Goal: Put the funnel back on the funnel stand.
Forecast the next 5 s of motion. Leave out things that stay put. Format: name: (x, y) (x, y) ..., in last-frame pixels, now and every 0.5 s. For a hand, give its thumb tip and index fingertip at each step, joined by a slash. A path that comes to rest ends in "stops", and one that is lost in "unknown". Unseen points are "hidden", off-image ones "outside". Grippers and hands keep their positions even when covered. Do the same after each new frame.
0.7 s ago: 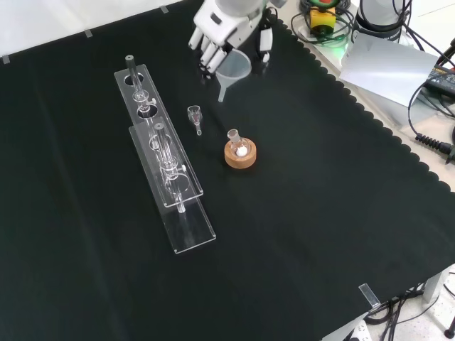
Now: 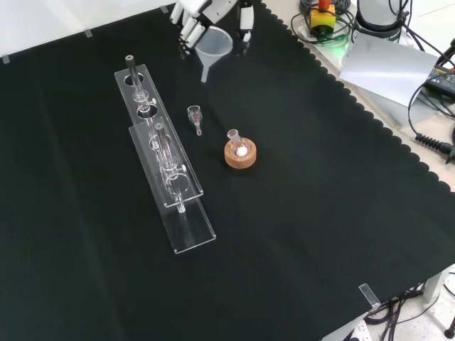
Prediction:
translucent plastic funnel: (212, 50) (184, 44) (157, 37) (141, 39) (132, 45) (132, 53) (132, 59) (133, 63) (134, 68) (133, 73) (131, 73)
white five-fingered robot hand: (243, 50)/(185, 56) (214, 45)/(157, 47) (186, 41)/(129, 38) (169, 43)/(112, 39) (161, 50)/(103, 47) (160, 56)/(104, 55) (160, 63)/(105, 62) (161, 66)/(107, 66) (164, 67)/(106, 69) (168, 63)/(105, 65) (178, 47)/(110, 44)

